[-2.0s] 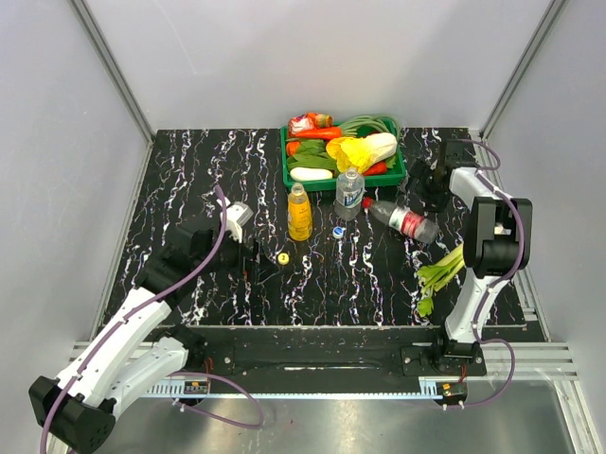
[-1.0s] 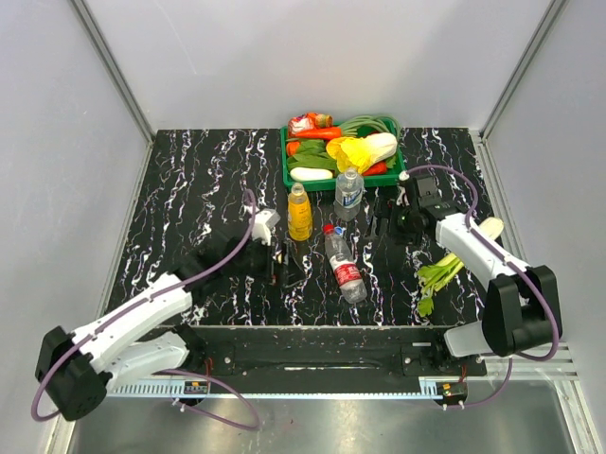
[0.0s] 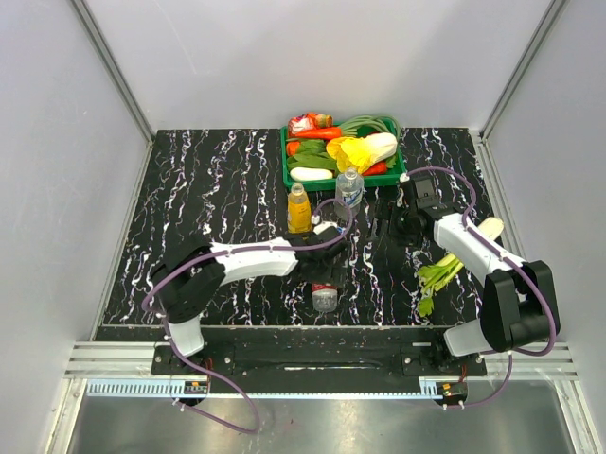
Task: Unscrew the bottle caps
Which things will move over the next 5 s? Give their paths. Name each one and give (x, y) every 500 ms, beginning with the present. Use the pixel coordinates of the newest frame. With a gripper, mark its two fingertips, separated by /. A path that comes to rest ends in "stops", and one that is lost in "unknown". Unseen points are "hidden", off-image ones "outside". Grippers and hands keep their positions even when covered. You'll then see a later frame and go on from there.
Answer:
clear plastic bottle with red label: (326, 275) (325, 272) (320, 264) (320, 267) (328, 270) (329, 270) stops
red bottle cap: hidden hidden (343, 224) (347, 226) (356, 230) (357, 228) (361, 225) (361, 224) hidden (359, 223) (358, 224)
robot's left gripper: (309, 279)/(339, 284) (312, 282)/(331, 288) (308, 271)/(325, 279) (309, 275)/(325, 285) (318, 277)/(333, 287) (319, 275)/(335, 285) (324, 274)/(343, 288) (324, 276)/(337, 286) (315, 268)/(329, 279) stops
robot's right gripper: (369, 237)/(397, 244) (369, 232)/(397, 239) (356, 215)/(378, 223) (346, 213)/(361, 226) (344, 217)/(355, 228) (347, 219)/(352, 223) (354, 213)/(358, 215) (354, 212)/(368, 216) (351, 211)/(364, 217) (349, 211)/(355, 215) (349, 213)/(354, 216)

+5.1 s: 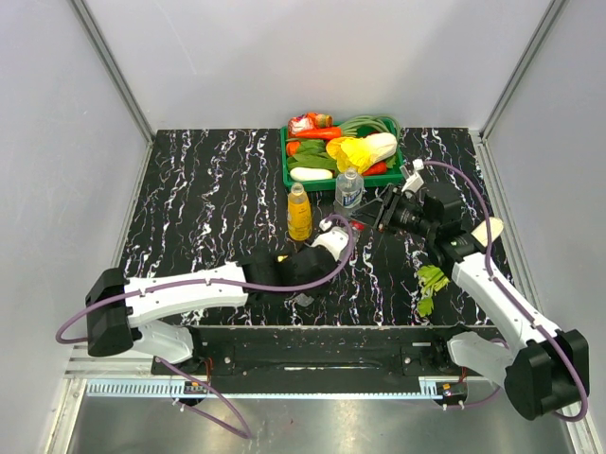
clear plastic bottle with red label: (328, 266) (328, 271) (330, 277) (333, 279) (332, 274) (330, 264) (330, 264) (332, 265) (336, 270) (339, 279) (338, 285)
red bottle cap: (357, 225) (356, 229) (355, 231) (362, 234) (364, 237) hidden (359, 221) (361, 222) (361, 226) (361, 231) (362, 235)
robot's left gripper: (312, 270)/(327, 282) (321, 281)/(331, 291) (337, 292)/(341, 302) (340, 296)/(340, 309) (336, 288)/(344, 301) (318, 268)/(332, 279) (319, 271)/(333, 282) (320, 272)/(334, 284) (335, 279)/(345, 290) (349, 299)/(350, 311) (348, 307)/(345, 319)
robot's right gripper: (348, 214)/(353, 217) (345, 220)/(349, 221) (345, 220)/(347, 217) (350, 225)/(353, 211) (353, 215)/(363, 206) (351, 212)/(366, 213) (351, 211)/(362, 215) (355, 214)/(360, 216) (359, 216)/(364, 216) (357, 224)/(358, 219) (358, 234)/(358, 225)

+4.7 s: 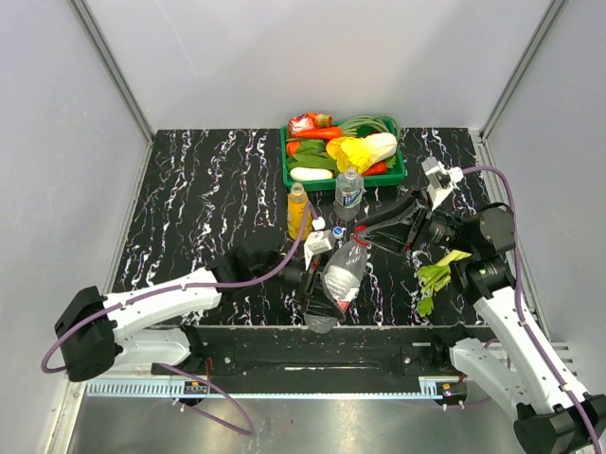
clear plastic bottle with red label: (338, 284) (338, 286) (335, 291) (328, 286) (315, 264) (310, 260) (312, 263) (327, 280) (332, 278) (340, 277) (361, 253)
red bottle cap: (361, 233) (363, 236) (365, 233) (366, 231) hidden (376, 274) stops
robot's left gripper: (348, 305)/(346, 317) (347, 309)/(344, 321) (342, 321)/(336, 332) (337, 305)/(336, 316) (323, 281)/(326, 290) (318, 278)/(322, 287) (319, 282)/(323, 290) (332, 297)/(335, 306) (335, 295)/(338, 304) (325, 274)/(338, 299) (308, 258)/(326, 282)
robot's right gripper: (358, 231)/(358, 223) (359, 236)/(358, 227) (364, 242)/(362, 230) (362, 229)/(363, 220) (362, 227)/(366, 222) (363, 249)/(385, 255) (357, 236)/(376, 235) (346, 225)/(351, 220) (348, 228)/(348, 227) (350, 232)/(353, 229) (374, 204)/(381, 202)

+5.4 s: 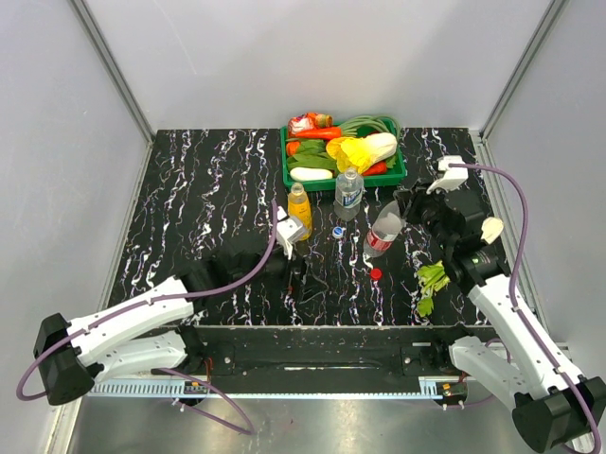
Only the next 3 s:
robot's left gripper: (309, 263)/(327, 286) (305, 258)/(325, 277) (301, 254)/(321, 272) (299, 253)/(319, 270) (265, 233)/(293, 241) (220, 219)/(255, 221) (223, 224)/(258, 226)
robot's right gripper: (399, 192)/(407, 192) (399, 197)/(408, 197) (383, 207)/(397, 206) (371, 204)/(407, 201) (363, 193)/(398, 190) (386, 163)/(422, 167) (431, 179)/(459, 195)

